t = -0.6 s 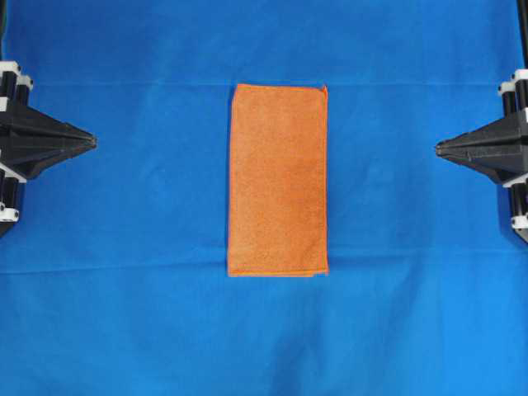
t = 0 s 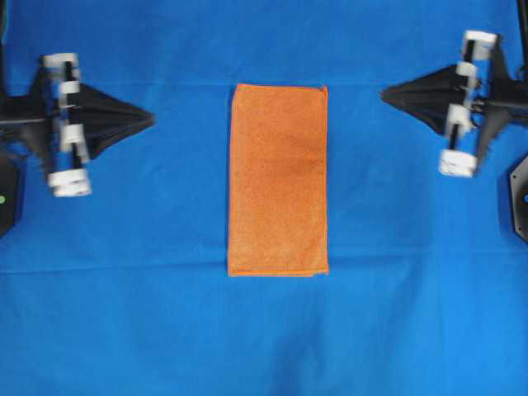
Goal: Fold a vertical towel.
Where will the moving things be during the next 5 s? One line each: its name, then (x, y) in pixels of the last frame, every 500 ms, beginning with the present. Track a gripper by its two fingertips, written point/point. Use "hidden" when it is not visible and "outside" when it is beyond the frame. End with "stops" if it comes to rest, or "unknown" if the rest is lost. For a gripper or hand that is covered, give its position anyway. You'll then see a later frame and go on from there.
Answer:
orange towel: (278, 181) (278, 181) (278, 181) (279, 180) (281, 163) (282, 136) (283, 133) (283, 147) (282, 162) (282, 167) (282, 167)
robot's left gripper: (153, 116)/(154, 124) (208, 70)/(225, 115) (228, 74)/(246, 109) (242, 90)/(246, 99) (242, 87)/(245, 94) (246, 35)/(249, 42) (242, 34)/(246, 41) (244, 75)/(246, 83) (239, 150)/(240, 158) (240, 186)/(239, 194) (241, 190)/(241, 199)
robot's right gripper: (379, 107)/(383, 89) (322, 106)/(338, 62) (313, 106)/(327, 70) (314, 100)/(319, 85) (314, 95)/(320, 81) (323, 46)/(330, 31) (324, 35)/(332, 20) (330, 67)/(336, 50) (335, 146)/(339, 129) (328, 184)/(330, 168) (324, 187)/(326, 171)

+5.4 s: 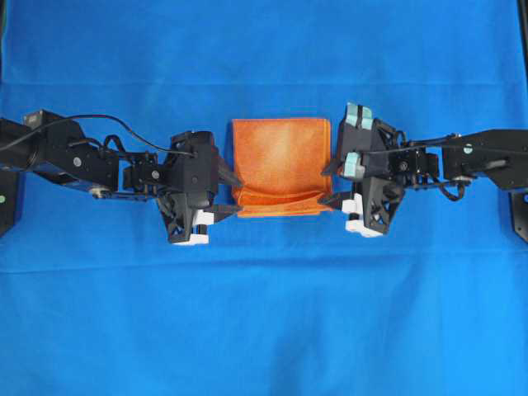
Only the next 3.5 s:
robot's left gripper: (241, 182)/(240, 212) (229, 204)/(224, 239) (179, 173)/(171, 216) (96, 151)/(89, 194) (69, 149)/(63, 187) stops
robot's right gripper: (320, 210)/(326, 164) (339, 216)/(340, 165) (401, 188)/(398, 124) (466, 176)/(464, 112) (462, 181)/(462, 123) stops

